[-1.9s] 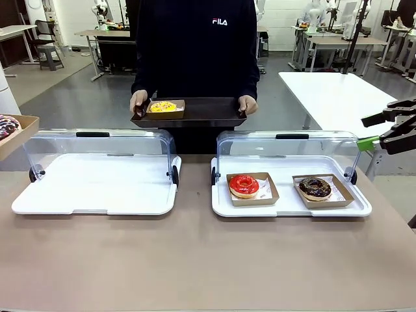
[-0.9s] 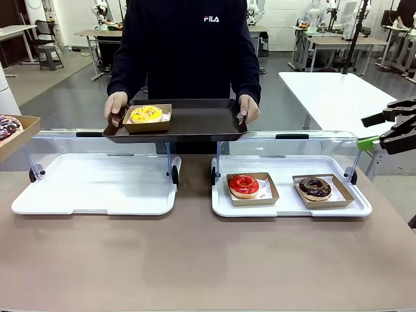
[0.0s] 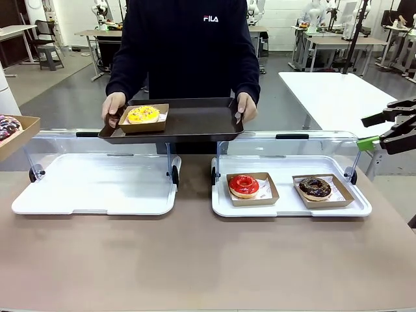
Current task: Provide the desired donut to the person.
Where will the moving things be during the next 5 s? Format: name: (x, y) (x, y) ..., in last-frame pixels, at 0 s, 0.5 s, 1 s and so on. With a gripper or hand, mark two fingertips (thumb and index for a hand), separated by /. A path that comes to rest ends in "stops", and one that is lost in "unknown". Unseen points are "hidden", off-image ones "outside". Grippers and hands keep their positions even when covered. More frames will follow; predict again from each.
pink-and-white drizzled chocolate donut in cardboard box: (5, 135) (57, 91) (157, 83) (181, 93) (200, 104) (198, 115) (198, 116) (198, 116) (198, 113) (198, 108) (206, 99)
yellow sprinkled donut in cardboard box: (144, 118) (143, 118) (143, 118) (143, 119) (144, 119) (143, 118) (142, 119) (142, 119) (144, 116) (146, 110) (159, 101)
black serving tray: (173, 120) (172, 121) (173, 121) (173, 121) (173, 122) (173, 122) (172, 122) (172, 122) (173, 120) (173, 114) (187, 104)
hand on the left: (112, 113)/(105, 120) (110, 112)/(103, 120) (110, 113)/(103, 121) (111, 113)/(104, 121) (111, 114)/(104, 122) (110, 114)/(104, 122) (110, 114)/(103, 122) (110, 113)/(103, 121) (113, 111)/(106, 118) (118, 105)/(111, 111) (133, 97)/(127, 103)
hand on the right: (240, 112)/(244, 121) (240, 112)/(244, 121) (242, 112)/(245, 121) (243, 113)/(246, 122) (243, 113)/(246, 122) (243, 113)/(246, 123) (242, 114)/(245, 123) (242, 115)/(245, 124) (241, 114)/(244, 122) (238, 110)/(241, 117) (240, 101)/(246, 107)
robot's left gripper: outside (11, 108)/(11, 108) (127, 93)/(127, 92) (166, 101)/(166, 101) (181, 114)/(182, 114) (178, 129)/(182, 115) (176, 130)/(182, 112) (175, 130)/(182, 111) (176, 128)/(184, 109) (177, 129)/(185, 110) (174, 123)/(181, 104)

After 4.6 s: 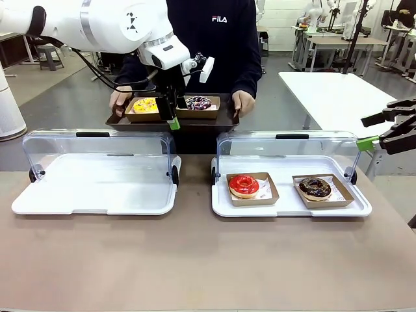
pink-and-white drizzled chocolate donut in cardboard box: (198, 107) (216, 97) (264, 85) (304, 82) hidden hidden hidden hidden hidden (339, 111) (339, 111)
yellow sprinkled donut in cardboard box: (147, 109) (173, 100) (240, 94) (310, 93) hidden hidden hidden hidden hidden (355, 123) (355, 123)
black serving tray: (174, 112) (199, 102) (258, 94) (311, 90) (326, 98) (332, 108) (338, 118) (341, 119) (345, 119) (348, 119) (348, 119)
hand on the left: (120, 104)/(112, 110) (148, 97)/(142, 104) (220, 96)/(218, 106) (313, 101)/(307, 108) (344, 110)/(337, 116) (358, 120)/(352, 127) (373, 130)/(367, 138) (336, 135)/(331, 144) (299, 140)/(295, 150) (263, 146)/(259, 156) (268, 147)/(265, 157)
hand on the right: (238, 109)/(240, 116) (249, 98)/(254, 103) (289, 79)/(291, 84) (309, 74)/(309, 78) outside outside outside outside outside outside outside
robot's left gripper: (177, 129)/(185, 110) (169, 116)/(175, 97) (91, 117)/(92, 95) (50, 144)/(50, 121) (39, 152)/(40, 128) (21, 148)/(22, 123) (15, 151)/(18, 127) stops

